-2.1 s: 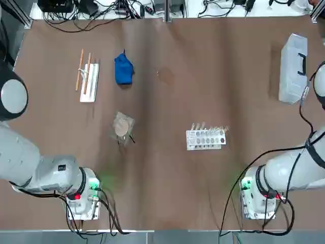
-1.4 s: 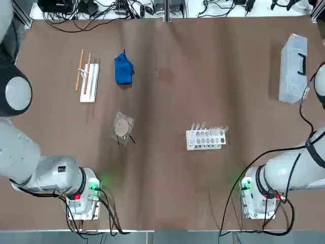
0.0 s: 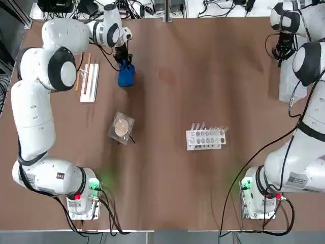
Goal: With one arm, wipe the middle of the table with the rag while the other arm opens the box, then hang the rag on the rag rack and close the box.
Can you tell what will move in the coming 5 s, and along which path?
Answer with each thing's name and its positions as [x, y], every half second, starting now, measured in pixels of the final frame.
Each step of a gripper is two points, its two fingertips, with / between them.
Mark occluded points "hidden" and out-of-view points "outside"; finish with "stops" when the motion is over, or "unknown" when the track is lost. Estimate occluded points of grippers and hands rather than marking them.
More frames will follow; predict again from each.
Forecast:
blue rag: [126, 74] [133, 66] [152, 74] [163, 82] [165, 84] [170, 87] [171, 88] [171, 87] [167, 83] [161, 78] [154, 79]
clear plastic box with hinged lid: [294, 69] [294, 69] [294, 69] [294, 69] [294, 69] [296, 68] [300, 67] [302, 67] stops
left gripper: [122, 65]/[128, 64] [130, 56]/[134, 55] [152, 65]/[156, 64] [165, 73]/[168, 72] [167, 76]/[171, 75] [173, 79]/[177, 78] [175, 81]/[179, 80] [174, 80]/[178, 79] [169, 76]/[172, 75] [161, 71]/[165, 70] [154, 70]/[158, 69]
right gripper: [279, 67]/[286, 66] [283, 69]/[286, 68] [287, 69]/[289, 68] [287, 69]/[289, 68] [290, 66]/[292, 65] [303, 57]/[305, 56] [316, 60]/[318, 59] [315, 60]/[320, 60] [301, 50]/[307, 49] [286, 39]/[291, 36] outside

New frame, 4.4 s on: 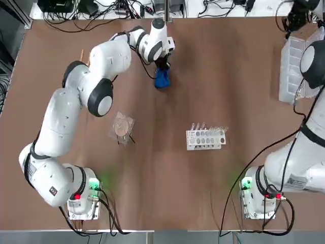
blue rag: [162, 78] [155, 78] [149, 79] [142, 79] [137, 78] [131, 77] [127, 73] [109, 49] [86, 54] [78, 67] [83, 66]
left gripper: [162, 71]/[166, 70] [155, 70]/[159, 69] [148, 70]/[152, 69] [142, 70]/[146, 69] [136, 69]/[140, 68] [131, 68]/[135, 67] [127, 64]/[131, 63] [107, 37]/[111, 36] [83, 42]/[87, 41] [74, 55]/[77, 54] [76, 55]/[79, 54]
right gripper: [286, 39]/[291, 36] outside outside outside outside outside outside [276, 2]/[295, 3] stops

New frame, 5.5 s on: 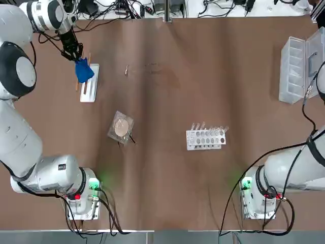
clear plastic box with hinged lid: [304, 67] [304, 67] [304, 67] [304, 67] [304, 67] [304, 67] [304, 67] [298, 67] [294, 68] stops
left gripper: [77, 62]/[80, 60] [72, 66]/[84, 60] [70, 57]/[84, 51] [68, 43]/[84, 37] outside [62, 8]/[77, 5] [74, 23]/[91, 21] outside outside outside outside
right gripper: [275, 5]/[294, 5] [281, 10]/[299, 10] [294, 15]/[310, 18] [307, 21]/[319, 27] outside outside outside [316, 68]/[318, 65] [302, 59]/[303, 56] [300, 60]/[301, 57] [299, 46]/[302, 46]

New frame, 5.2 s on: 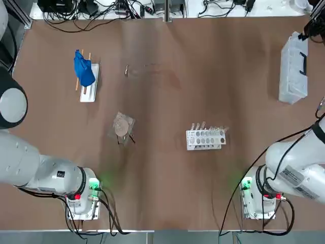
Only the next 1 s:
right gripper: [299, 38]/[303, 40] [294, 15]/[308, 17] [283, 5]/[301, 5]

